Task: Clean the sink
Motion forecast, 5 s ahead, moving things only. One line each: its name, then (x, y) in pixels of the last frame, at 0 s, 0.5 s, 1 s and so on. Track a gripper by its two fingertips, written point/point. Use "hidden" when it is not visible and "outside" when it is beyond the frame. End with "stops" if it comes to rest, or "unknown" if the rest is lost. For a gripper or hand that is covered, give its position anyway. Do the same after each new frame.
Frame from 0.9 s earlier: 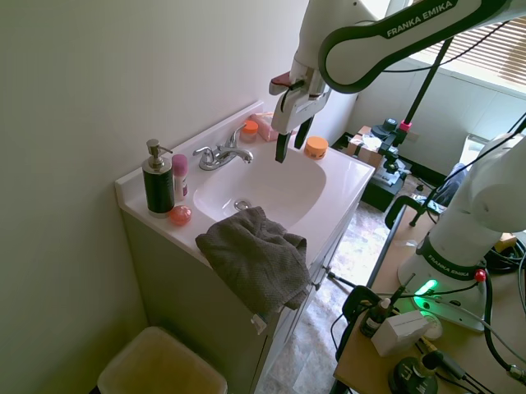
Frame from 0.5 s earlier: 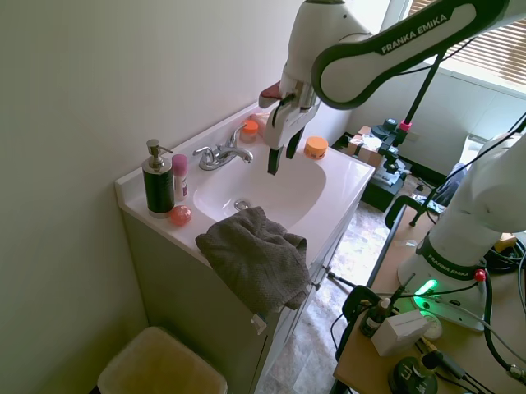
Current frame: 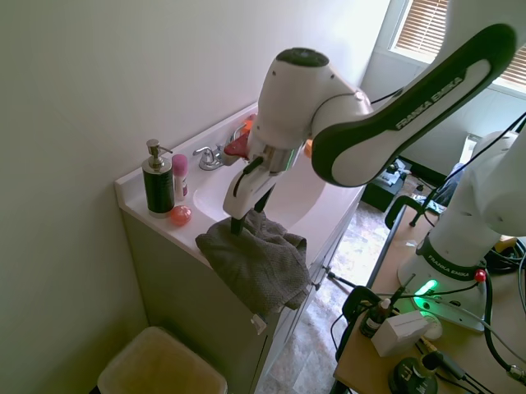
gray towel: (257, 260) (260, 262) (263, 264) (261, 253) (260, 241) (272, 226) (284, 211) (292, 200) (290, 189) (290, 187) (283, 201)
gripper: (256, 214)/(235, 236) (257, 232)/(235, 253) (259, 234)/(240, 252) (259, 233)/(248, 242) (251, 223)/(244, 225) (258, 228)/(252, 230) (281, 214)/(276, 218) (285, 196)/(281, 201) (280, 180)/(277, 185) (281, 179)/(278, 183) (275, 199)/(271, 203)

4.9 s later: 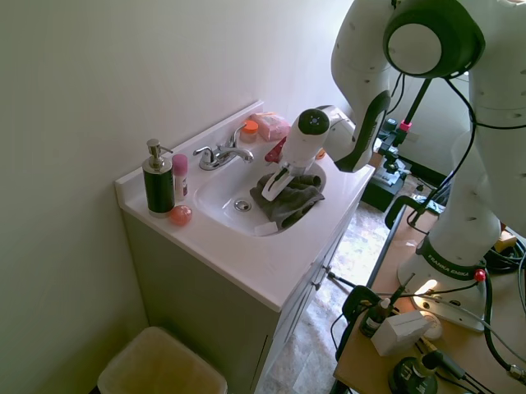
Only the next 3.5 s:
gray towel: (288, 196) (270, 212) (265, 210) (257, 211) (247, 215) (245, 220) (255, 237) (264, 251)
gripper: (278, 194)/(274, 198) (261, 211)/(257, 216) (244, 210)/(240, 214) (246, 205)/(242, 209) (234, 212)/(229, 214) (232, 217)/(226, 218) (247, 219)/(242, 221) (257, 225)/(247, 234)

